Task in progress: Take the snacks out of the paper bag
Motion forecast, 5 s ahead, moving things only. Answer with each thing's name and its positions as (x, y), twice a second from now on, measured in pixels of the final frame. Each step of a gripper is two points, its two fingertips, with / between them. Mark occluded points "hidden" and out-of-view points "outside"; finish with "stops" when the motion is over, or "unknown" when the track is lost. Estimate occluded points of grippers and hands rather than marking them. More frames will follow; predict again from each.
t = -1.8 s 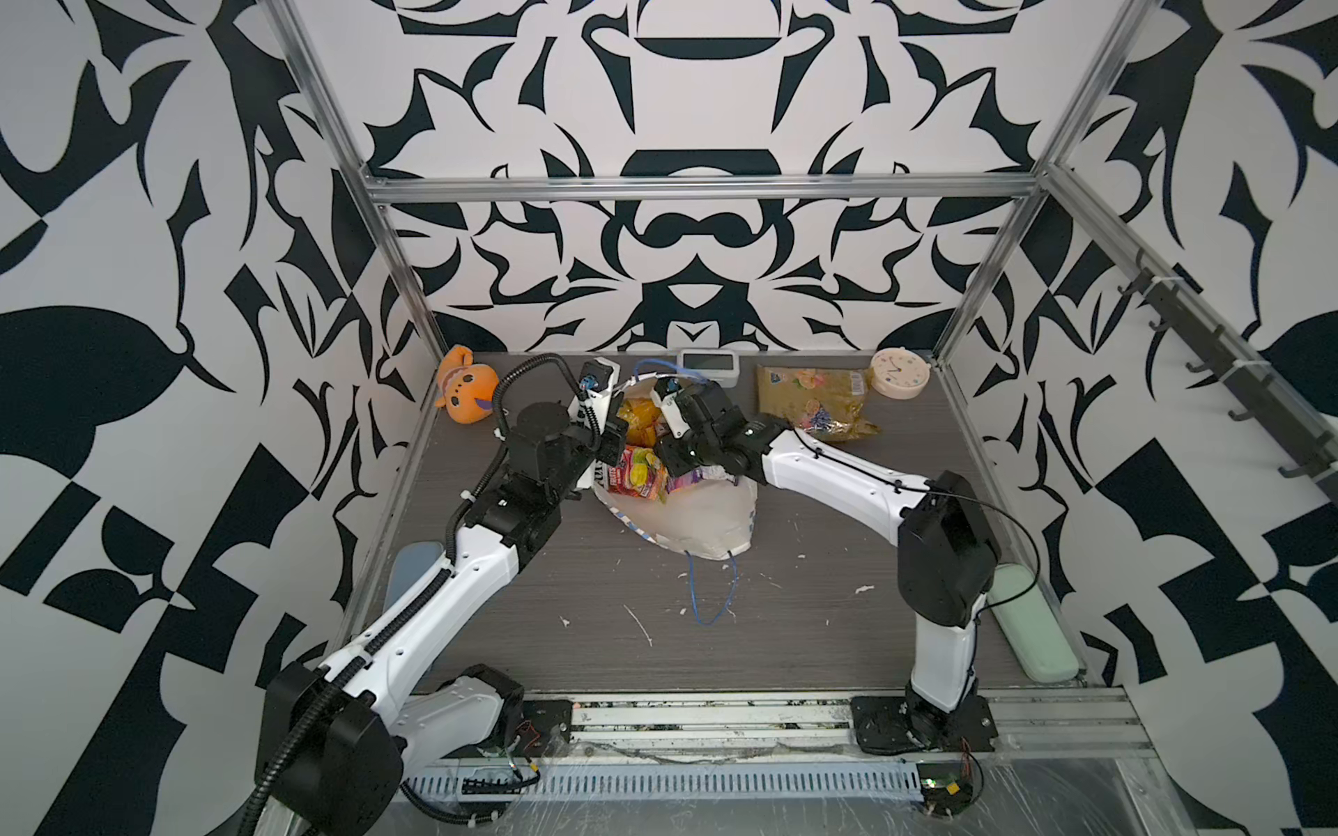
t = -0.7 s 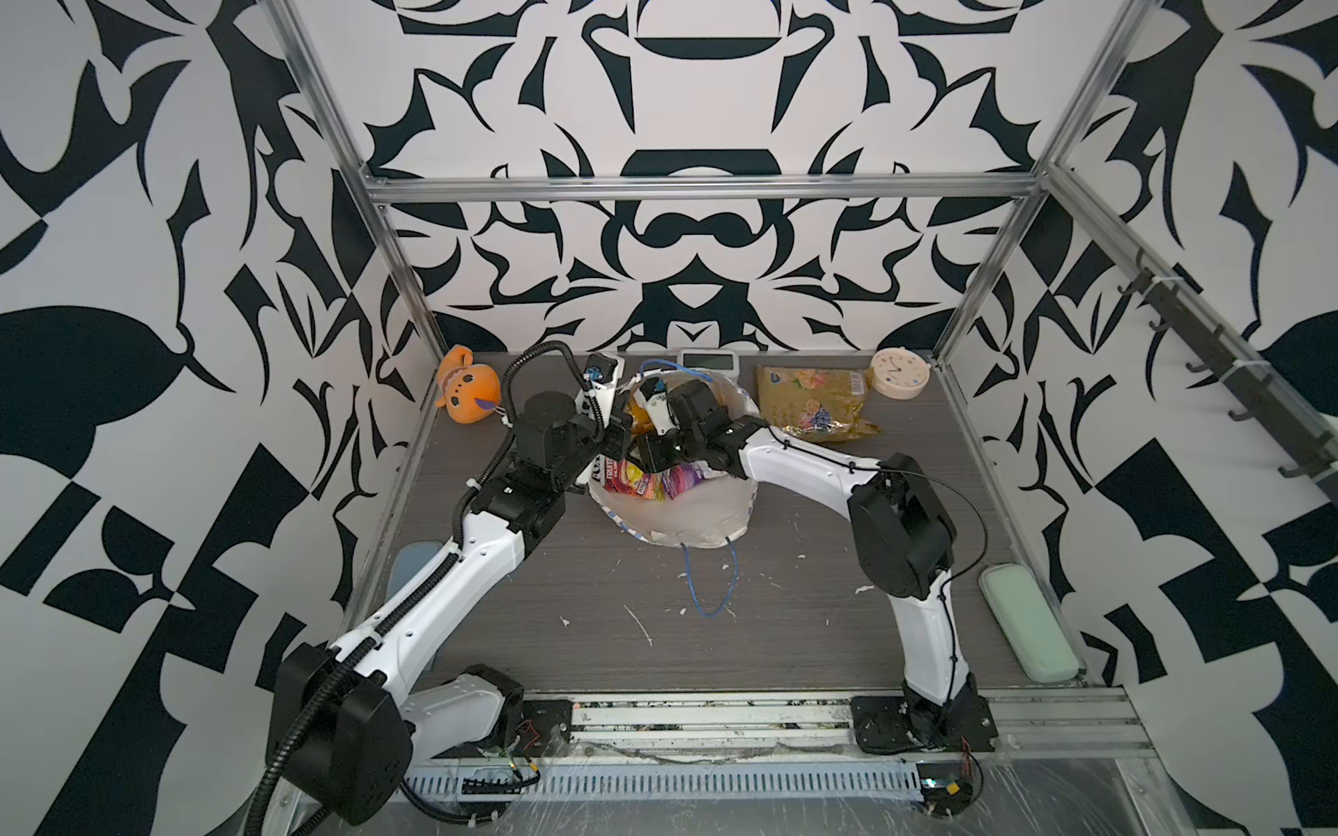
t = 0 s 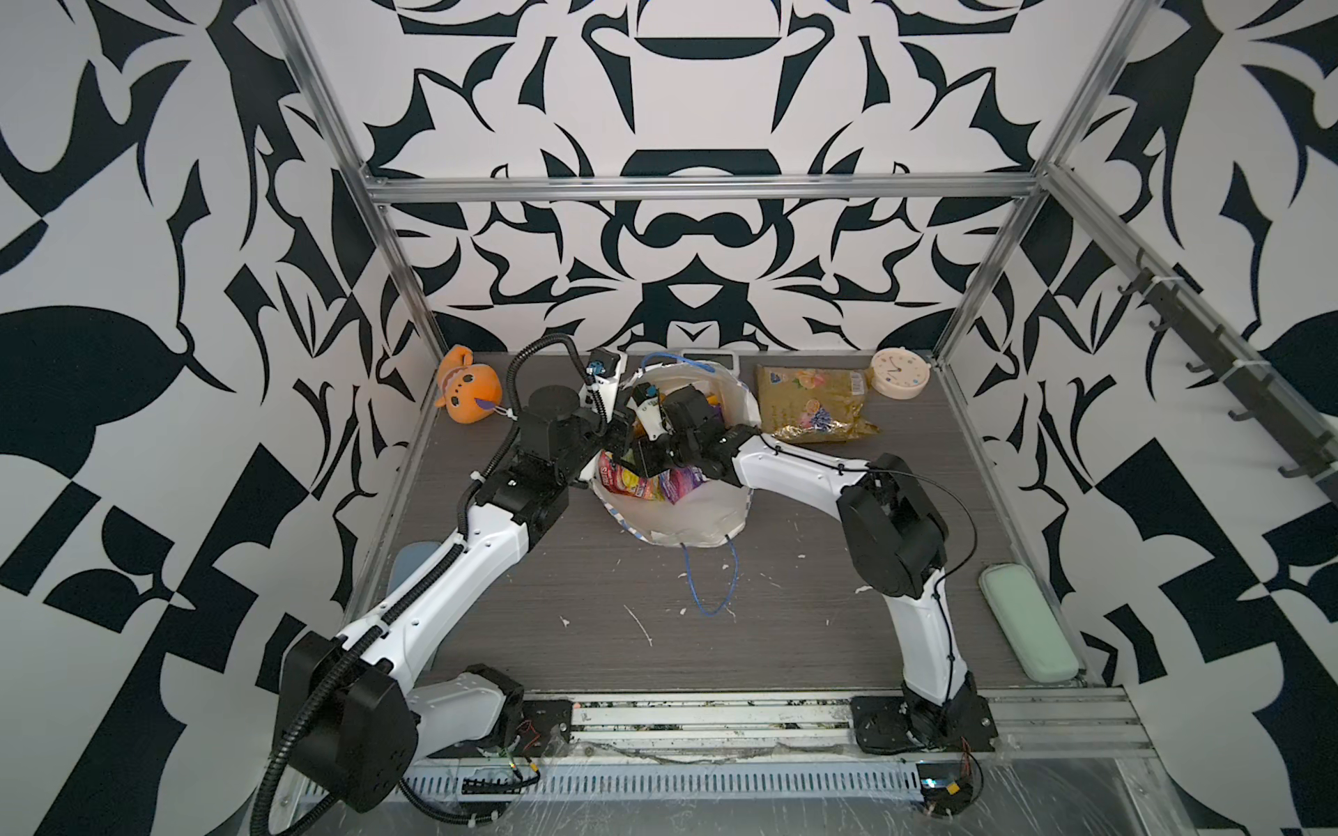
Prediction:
orange and pink Fox's candy packet: (633, 477) (633, 477) (639, 469) (673, 460) (795, 428) (918, 441) (933, 450) (921, 427) (903, 430) stops
robot's right gripper: (614, 459)/(626, 454) (616, 461)/(618, 460) (628, 446)/(629, 445) (683, 449)/(684, 448) (808, 421)/(809, 420) (932, 432)/(933, 433) (948, 446)/(949, 447) (936, 425)/(937, 426) (917, 428)/(918, 433) (927, 416)/(937, 435) (939, 380)/(954, 398)

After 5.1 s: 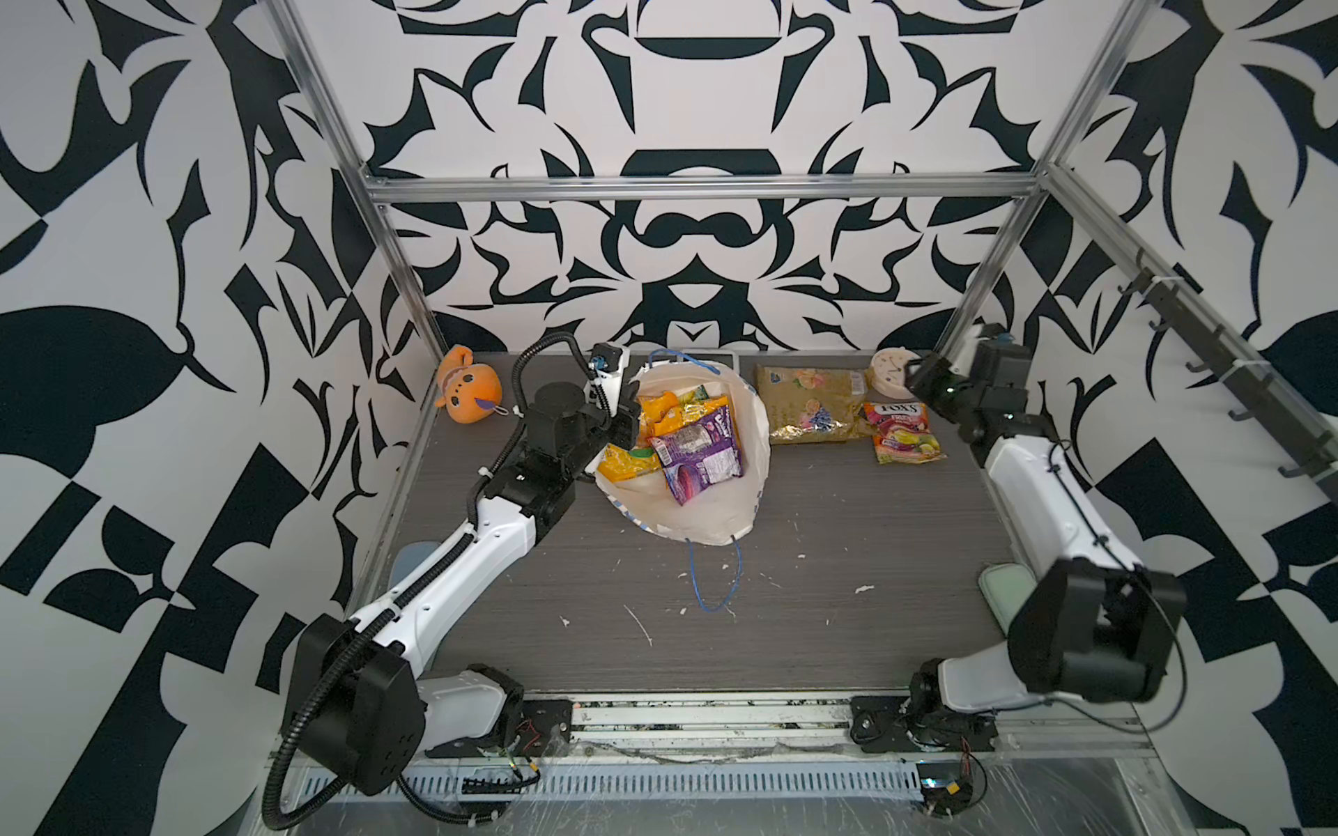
robot's right gripper: (907, 366)/(923, 379) (786, 407)/(804, 401) (668, 486)/(685, 474) (657, 461)/(682, 453) (648, 472)/(678, 462) (672, 456)/(686, 452) (686, 437)/(688, 437) (679, 433)/(680, 432) (667, 437)/(688, 432) (690, 445)/(725, 442) (675, 441)/(698, 441)

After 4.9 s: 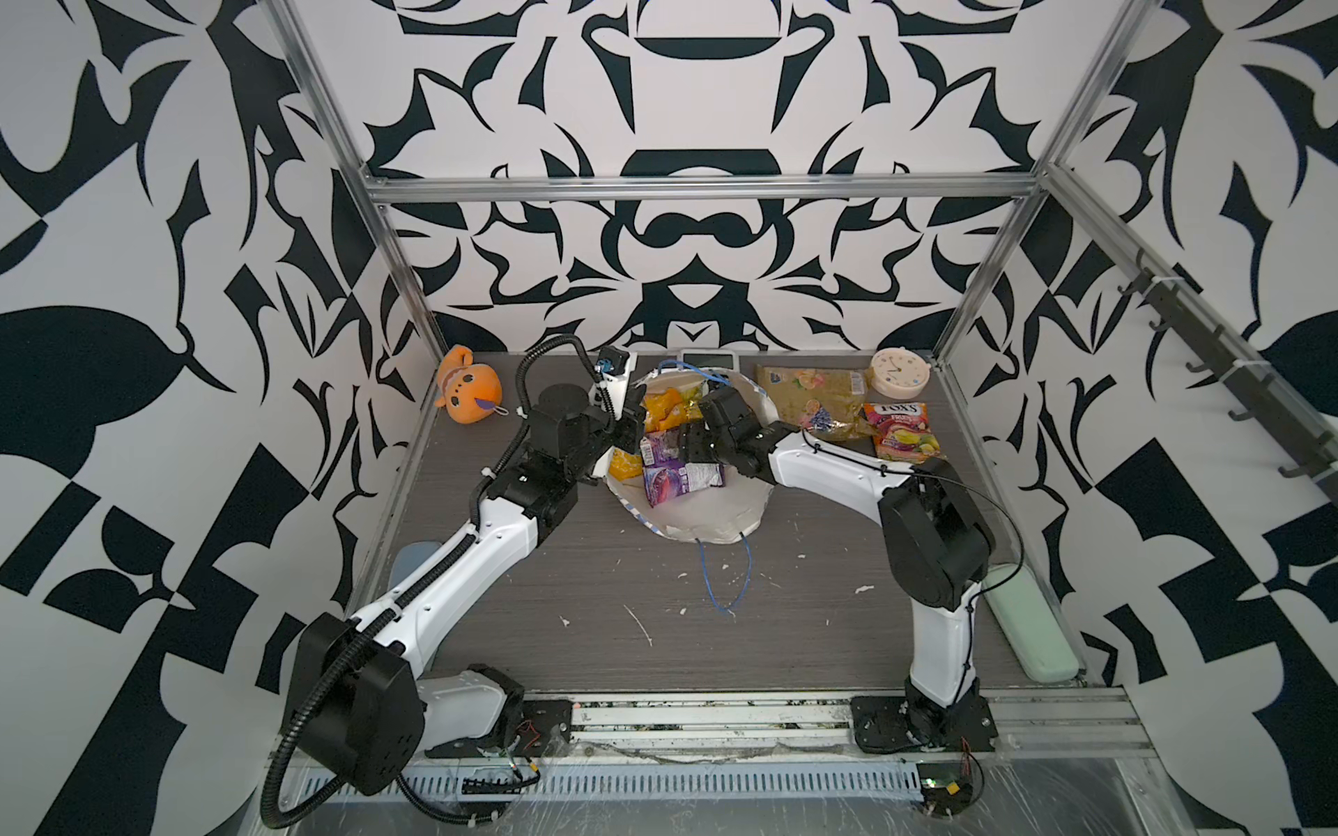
white paper bag with blue handles: (692, 456) (688, 457) (688, 458) (688, 458) (688, 458) (687, 454) (686, 443) (684, 435) (686, 432) stops
purple snack packet: (682, 466) (658, 464) (654, 463) (654, 463) (650, 466) (654, 463) (665, 461) (690, 441) (804, 403) (872, 423) (848, 470)
robot's right gripper: (677, 441)/(713, 441) (668, 439)/(672, 439) (666, 444)/(701, 444) (652, 456)/(689, 454) (645, 456)/(656, 456) (649, 452)/(650, 452) (663, 462)/(664, 462) (694, 441)/(695, 440) (808, 387)/(809, 387) (878, 456)/(879, 456) (854, 466)/(855, 467)

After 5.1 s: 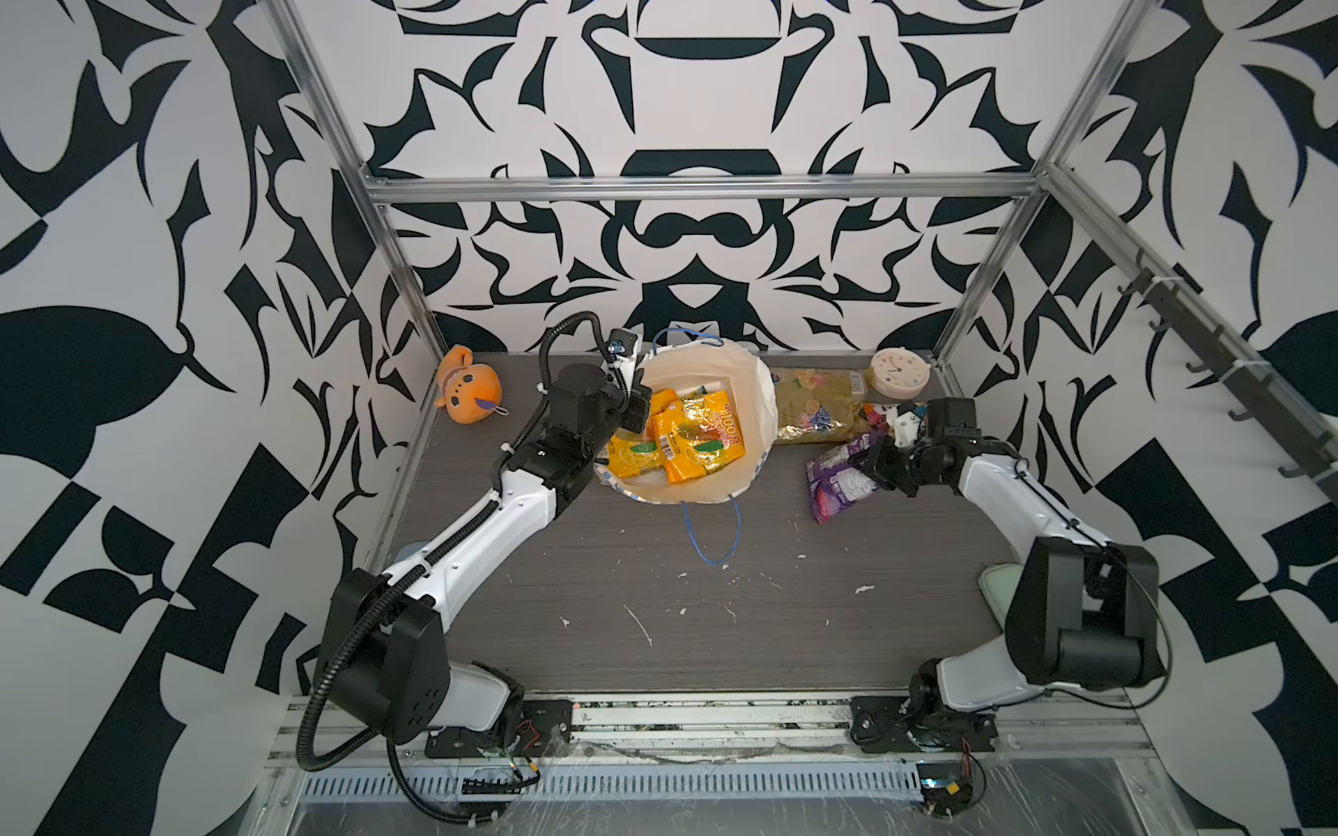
white paper bag with blue handles: (688, 424) (688, 424) (688, 424) (688, 424) (688, 427) (688, 431) (688, 431) (688, 434) (691, 456) (697, 465) (701, 463)
purple snack packet: (845, 477) (856, 490) (890, 493) (907, 502) (916, 501) (926, 499) (928, 497) hidden (928, 495) stops
robot's right gripper: (851, 467)/(852, 467) (875, 483)/(876, 483) (918, 493)/(919, 493) (917, 470)/(939, 474) (858, 509)/(859, 510) (882, 515)/(883, 515) (851, 471)/(852, 471) (716, 436)/(716, 435) (683, 466)/(684, 466) (663, 452)/(689, 445) (674, 446)/(701, 441)

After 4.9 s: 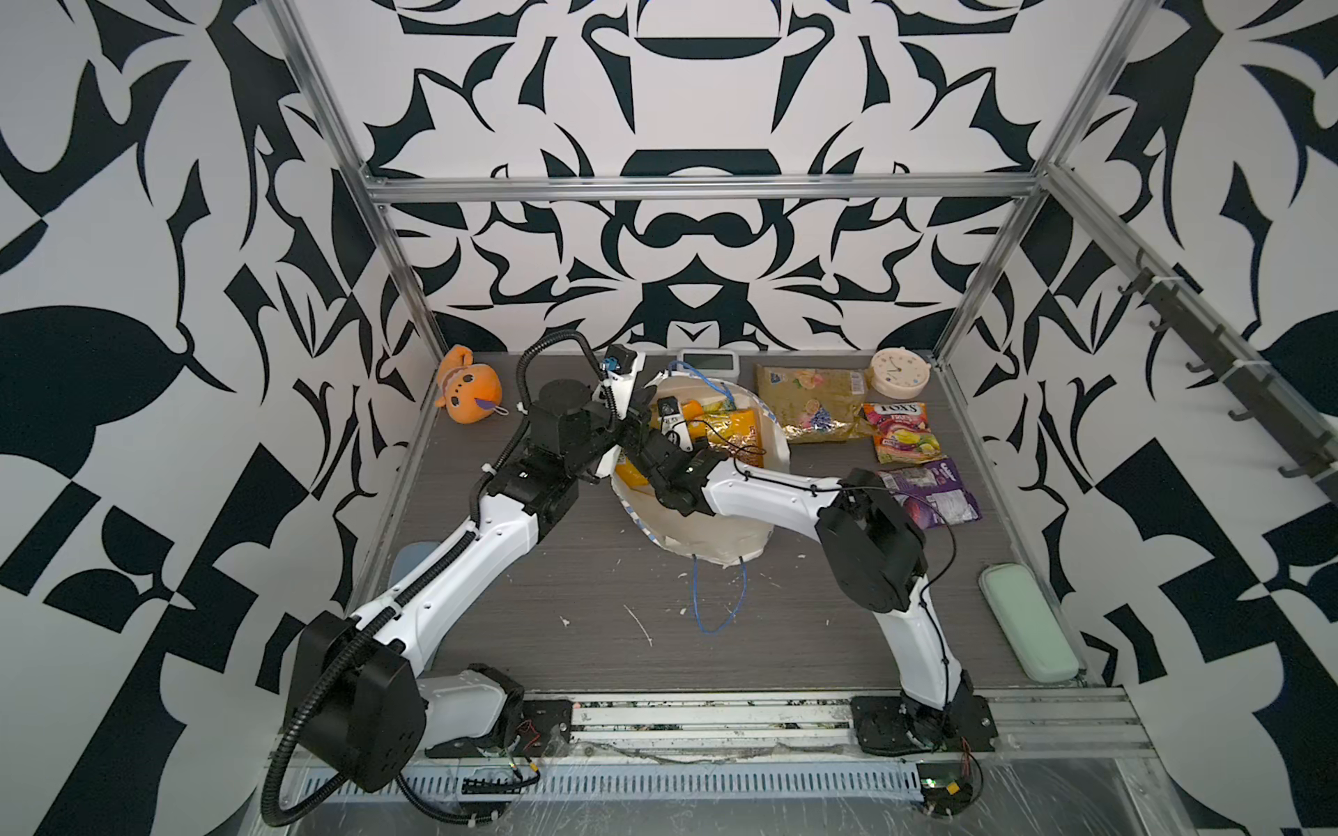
yellow snack packet: (721, 445) (723, 437) (719, 439) (698, 455) (677, 470) stops
robot's right gripper: (673, 446)/(701, 441) (698, 440)/(700, 439) (700, 433)/(701, 433) (670, 433)/(671, 432) (675, 433)/(683, 431) (654, 446)/(706, 443) (636, 460)/(690, 462) (638, 453)/(685, 458) (648, 464)/(691, 465) (645, 468)/(681, 468) (671, 470)/(679, 470)

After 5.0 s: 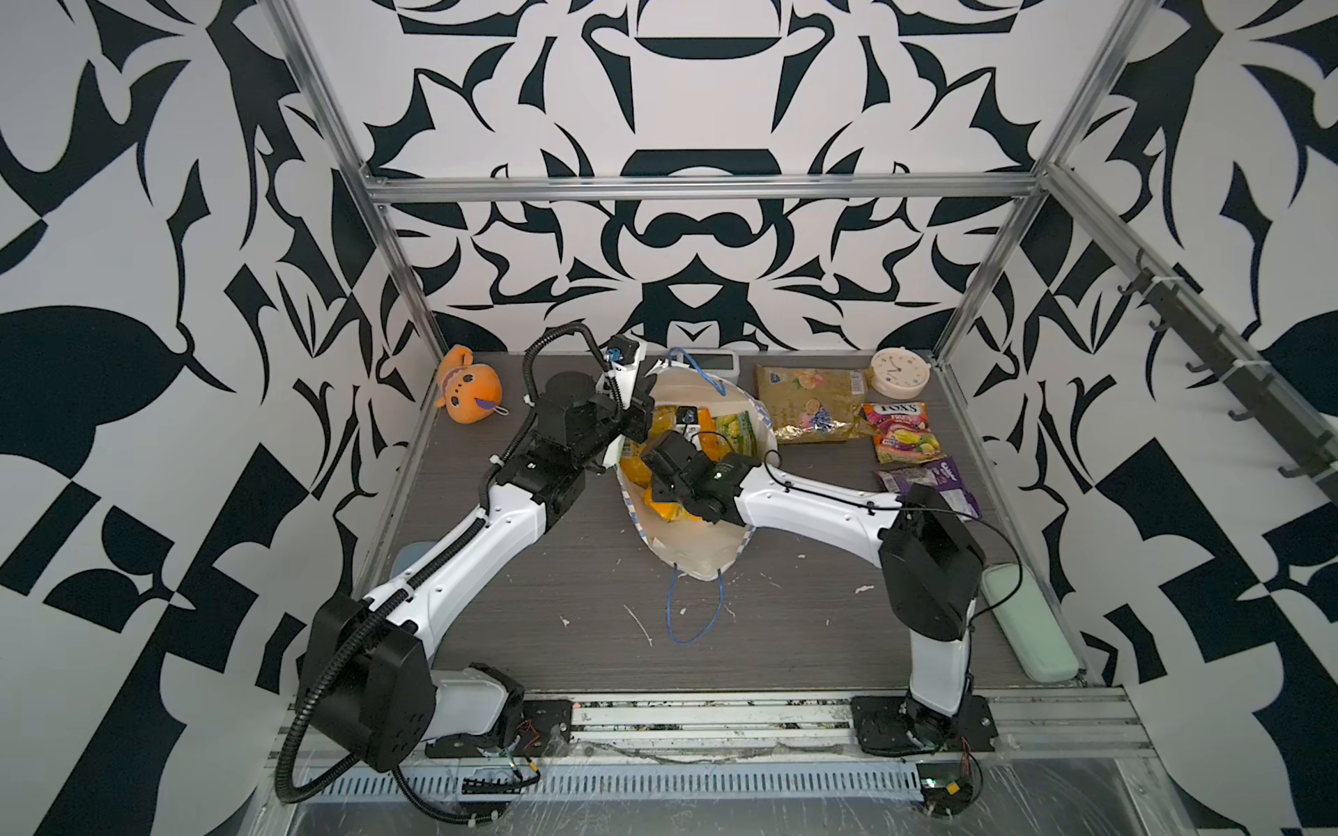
white paper bag with blue handles: (694, 468) (687, 458) (684, 448) (687, 440) (684, 434) (685, 433) (684, 434) (684, 433) (684, 433) (680, 434) (673, 439)
yellow snack packet: (671, 477) (668, 466) (672, 451) (707, 428) (795, 412) (796, 455) (790, 474) (786, 474) (786, 474) (784, 476) (773, 479)
robot's left gripper: (655, 377)/(655, 377) (640, 369)/(641, 370) (631, 366)/(632, 366) stops
robot's right gripper: (671, 470)/(679, 470) (665, 464)/(669, 464) (669, 448)/(671, 447) (698, 425)/(699, 425) (824, 398)/(825, 398) (821, 454)/(821, 454) (795, 458)/(806, 464) (821, 441)/(846, 448) (787, 441)/(821, 446) (789, 463)/(792, 464) (821, 438)/(822, 438)

